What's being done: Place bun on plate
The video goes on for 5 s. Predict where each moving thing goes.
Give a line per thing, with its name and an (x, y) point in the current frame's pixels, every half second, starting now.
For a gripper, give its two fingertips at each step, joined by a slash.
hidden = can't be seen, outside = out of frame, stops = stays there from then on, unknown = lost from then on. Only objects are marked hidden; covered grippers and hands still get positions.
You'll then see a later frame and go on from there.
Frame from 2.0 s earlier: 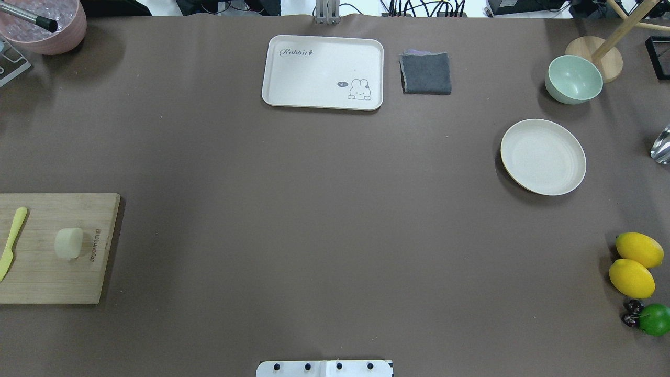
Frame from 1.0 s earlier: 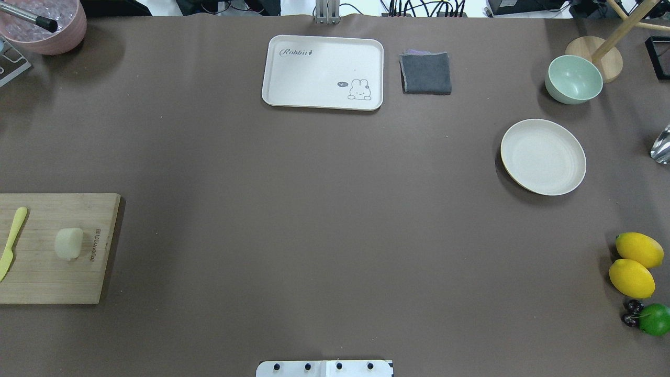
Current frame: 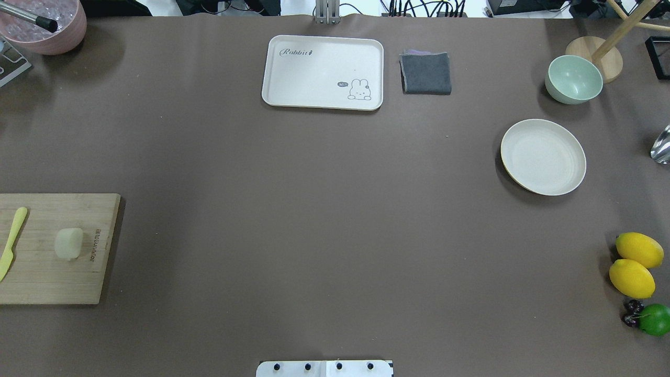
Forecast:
round white plate: (543, 157) (543, 157) (543, 157) (543, 157) (543, 157) (543, 157) (543, 157) (543, 157) (543, 157) (544, 169) (489, 176)
robot's right gripper: outside outside outside outside (627, 170)/(659, 166) (585, 161)/(615, 161) (586, 167)/(612, 166) (584, 167)/(608, 167) (574, 170)/(596, 171) (577, 175)/(586, 175) (564, 166)/(566, 166)

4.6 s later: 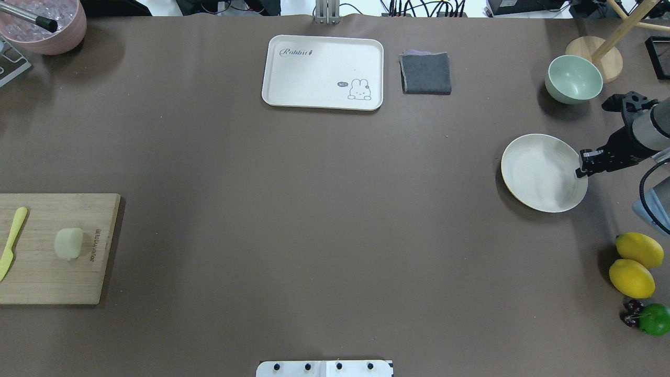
round white plate: (544, 173) (468, 177) (379, 194) (313, 219) (304, 222) stops
pale steamed bun: (69, 243) (69, 243) (69, 243) (69, 243) (69, 243) (69, 243) (69, 243) (69, 243) (69, 243) (69, 243) (109, 226)
robot's left gripper: outside outside outside outside outside outside/(37, 139) (34, 181)/(75, 179) (43, 219)/(84, 217) (46, 240)/(85, 239) (59, 244)/(86, 244) (68, 243)/(85, 243)
robot's right gripper: (578, 174)/(583, 175) (542, 166)/(544, 166) (415, 200)/(416, 200) (351, 228)/(352, 229) (340, 219)/(361, 227) (404, 173)/(439, 185) (472, 164)/(507, 171) (480, 163)/(515, 169) stops

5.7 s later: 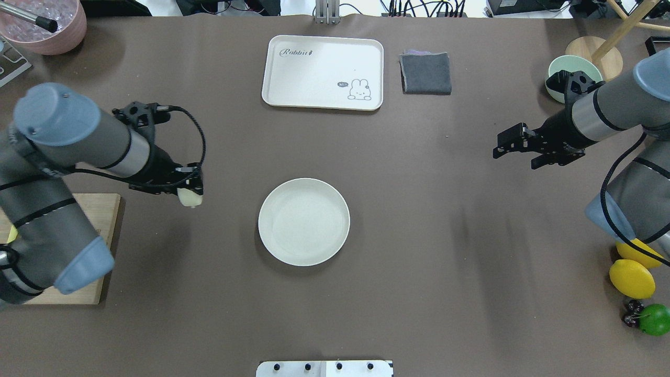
pale steamed bun: (189, 193) (281, 206) (301, 218) stops
robot's left gripper: (182, 195)/(198, 193) (276, 205)/(294, 203) (293, 222)/(312, 220) (293, 227)/(318, 225) (295, 217)/(323, 214) (231, 171)/(270, 172) (84, 98)/(129, 111) outside outside outside outside
robot's right gripper: (494, 155)/(530, 165) (509, 152)/(544, 162) (513, 150)/(549, 160) (513, 150)/(549, 160) (513, 149)/(549, 159) (540, 140)/(576, 148) (634, 136)/outside outside stops

